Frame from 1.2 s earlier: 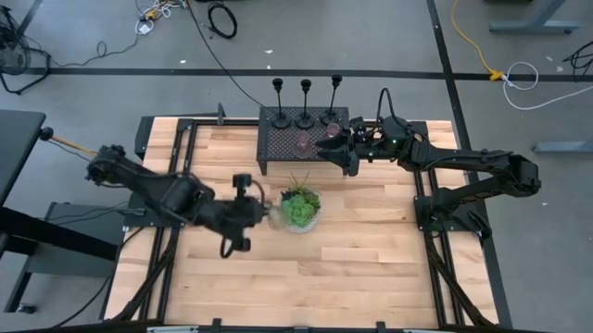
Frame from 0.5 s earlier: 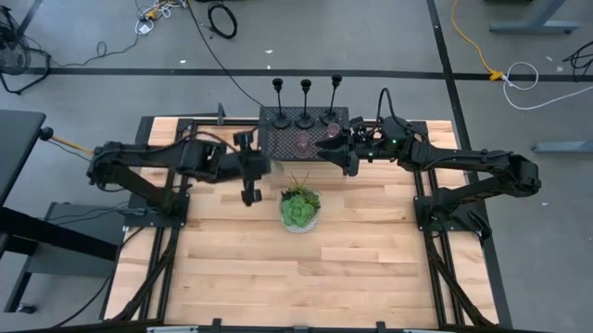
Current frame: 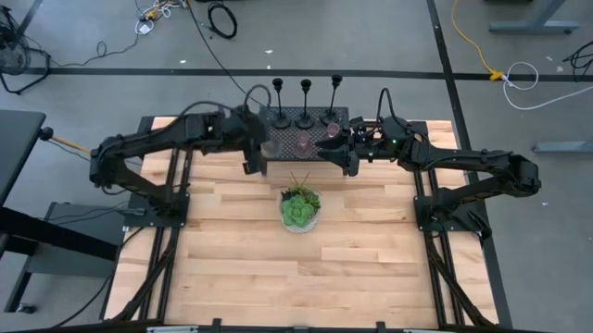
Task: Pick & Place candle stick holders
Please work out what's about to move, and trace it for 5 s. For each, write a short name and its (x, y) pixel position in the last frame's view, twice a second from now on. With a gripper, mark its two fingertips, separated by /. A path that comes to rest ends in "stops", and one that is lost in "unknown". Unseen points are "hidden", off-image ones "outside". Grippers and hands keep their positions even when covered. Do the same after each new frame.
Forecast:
pale green glass candle holder: (271, 150) (274, 141) (277, 140) (278, 140) (281, 142) (280, 141) (275, 138) hidden (272, 136) stops
robot's left gripper: (264, 139)/(265, 140) (269, 129)/(269, 130) (275, 132)/(275, 132) (277, 133)/(277, 134) (277, 133)/(277, 135) (276, 131)/(277, 133) (277, 130)/(279, 137) (277, 120)/(280, 129) (269, 139)/(270, 148) (231, 155)/(231, 164) (233, 181)/(232, 189)
robot's right gripper: (316, 153)/(316, 145) (316, 153)/(316, 145) (317, 153)/(316, 145) (316, 153)/(316, 145) (317, 153)/(316, 145) (317, 153)/(316, 145) (317, 153)/(316, 145) (316, 153)/(316, 145) (316, 153)/(316, 145) (317, 152)/(316, 143) (356, 156)/(355, 148)

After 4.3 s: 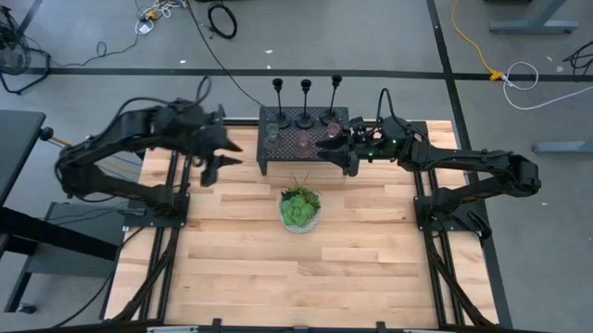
robot's left gripper: (242, 150)/(242, 160) (227, 172)/(227, 180) (241, 190)/(240, 198) (241, 195)/(240, 202) (241, 195)/(240, 202) (236, 199)/(234, 206) (229, 201)/(226, 209) stops
robot's right gripper: (316, 153)/(316, 145) (341, 147)/(342, 139) (365, 171)/(364, 163) (363, 188)/(365, 181) (363, 189)/(365, 181) (363, 196)/(364, 188) (368, 223)/(365, 213) (365, 215)/(364, 204) (382, 210)/(378, 193) (378, 204)/(377, 187) (378, 204)/(377, 187)

